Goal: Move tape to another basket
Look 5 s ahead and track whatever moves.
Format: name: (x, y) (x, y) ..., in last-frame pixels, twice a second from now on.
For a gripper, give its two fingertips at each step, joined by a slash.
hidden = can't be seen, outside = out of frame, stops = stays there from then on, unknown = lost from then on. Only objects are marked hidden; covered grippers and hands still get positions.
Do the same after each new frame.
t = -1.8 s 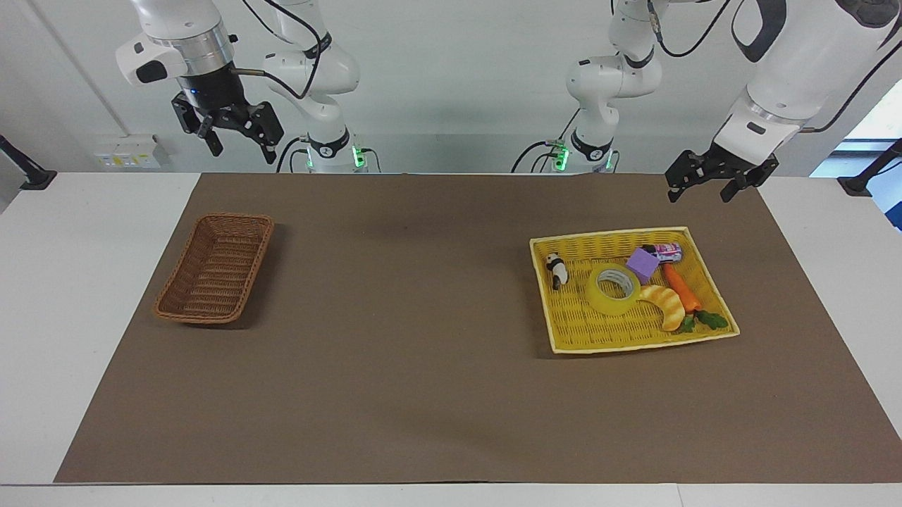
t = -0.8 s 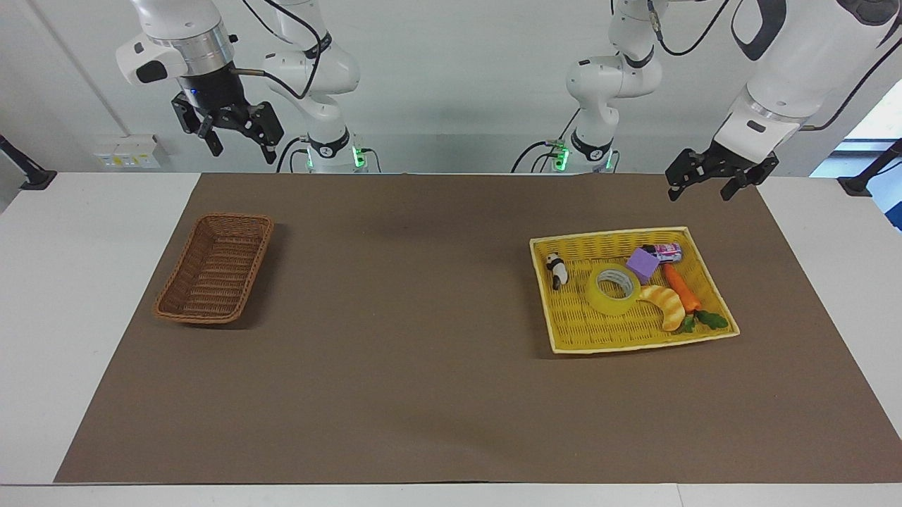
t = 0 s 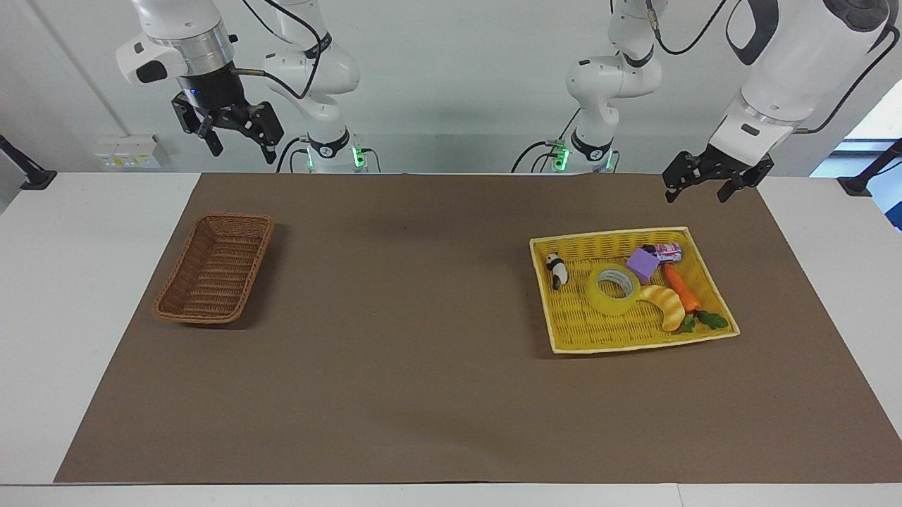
yellow tape roll: (613, 289) (613, 289) (613, 289) (613, 289) (613, 289) (613, 289) (613, 289) (613, 287) (615, 286) (628, 271) (637, 240)
robot's left gripper: (672, 199)/(720, 198) (670, 212)/(716, 211) (660, 234)/(705, 233) (646, 258)/(687, 257) (629, 283)/(668, 282) (618, 289)/(654, 288) (618, 289)/(648, 289) (624, 290)/(633, 290) (630, 287)/(638, 287) (641, 277)/(650, 277) (656, 234)/(666, 233)
robot's right gripper: (220, 152)/(270, 159) (220, 152)/(270, 159) (220, 152)/(270, 159) (220, 152)/(270, 159) (220, 152)/(270, 159) (220, 152)/(270, 159) (219, 152)/(269, 159) (221, 151)/(271, 158) (225, 155)/(274, 163) (248, 172)/(295, 176) (286, 194)/(328, 193)

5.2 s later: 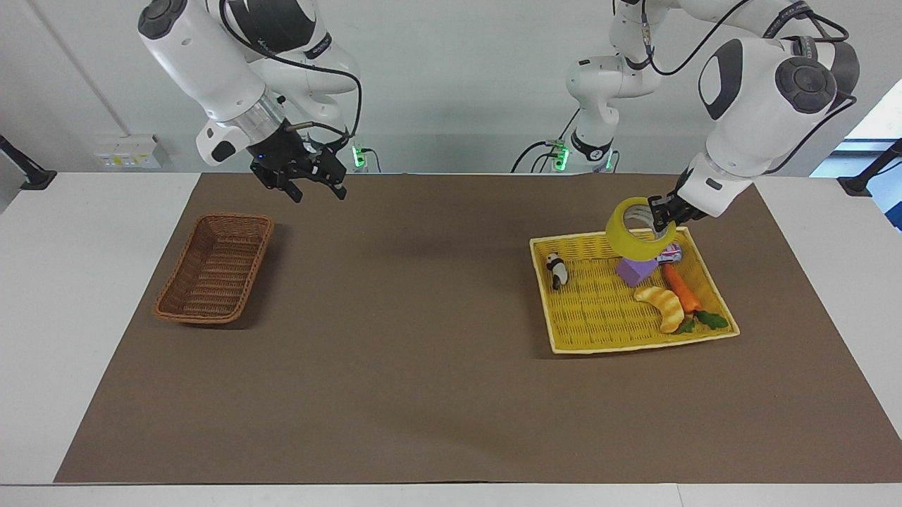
yellow tape roll: (638, 228) (603, 225) (525, 213) (468, 211) (436, 208) (418, 207) (415, 206) (412, 206) (400, 212) (347, 229) (280, 250)
robot's left gripper: (658, 228)/(669, 227) (619, 224)/(629, 223) (543, 214)/(552, 214) (484, 214)/(493, 215) (445, 211)/(453, 212) (432, 211)/(440, 213) (429, 210)/(437, 212) (425, 208)/(445, 213) (450, 197)/(485, 205) (515, 213)/(551, 215) (595, 239)/(630, 234)
robot's right gripper: (300, 198)/(341, 195) (355, 211)/(392, 209) (395, 222)/(428, 222) (404, 222)/(436, 211) (397, 217)/(429, 203) (390, 219)/(422, 203) (400, 216)/(414, 209) (402, 215)/(406, 214) (402, 215)/(402, 215) (335, 237)/(336, 237) (260, 256)/(260, 256)

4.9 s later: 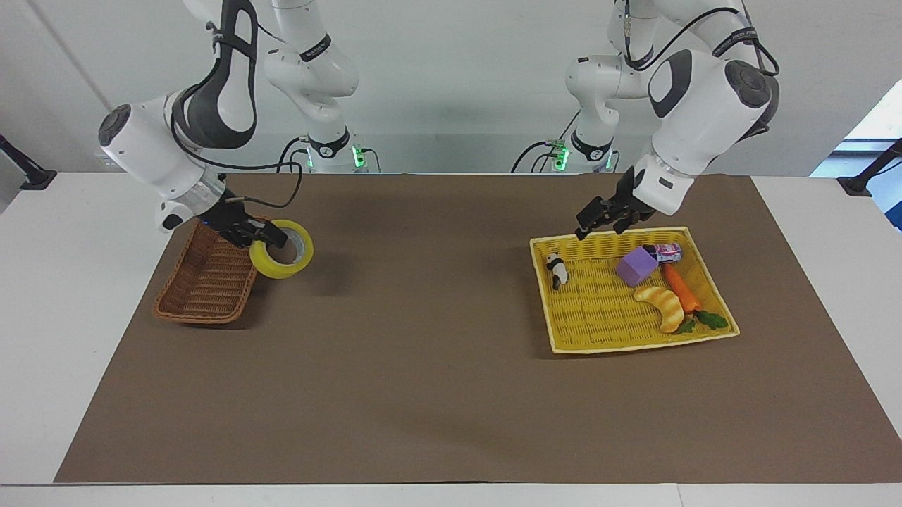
yellow tape roll: (282, 249) (272, 252) (230, 262) (223, 255) (221, 257) stops
robot's left gripper: (580, 236)/(614, 231) (642, 237)/(683, 233) (675, 206)/(722, 203) (690, 193)/(738, 190) (694, 194)/(742, 190) (688, 199)/(734, 196) stops
robot's right gripper: (275, 251)/(276, 251) (227, 265)/(227, 265) (216, 262)/(216, 262) (221, 256)/(222, 256) (208, 258)/(221, 256) (175, 269)/(209, 265) (201, 265)/(237, 267) (253, 237)/(293, 245) (244, 188)/(288, 196) (202, 135)/(251, 142) (204, 135)/(253, 141)

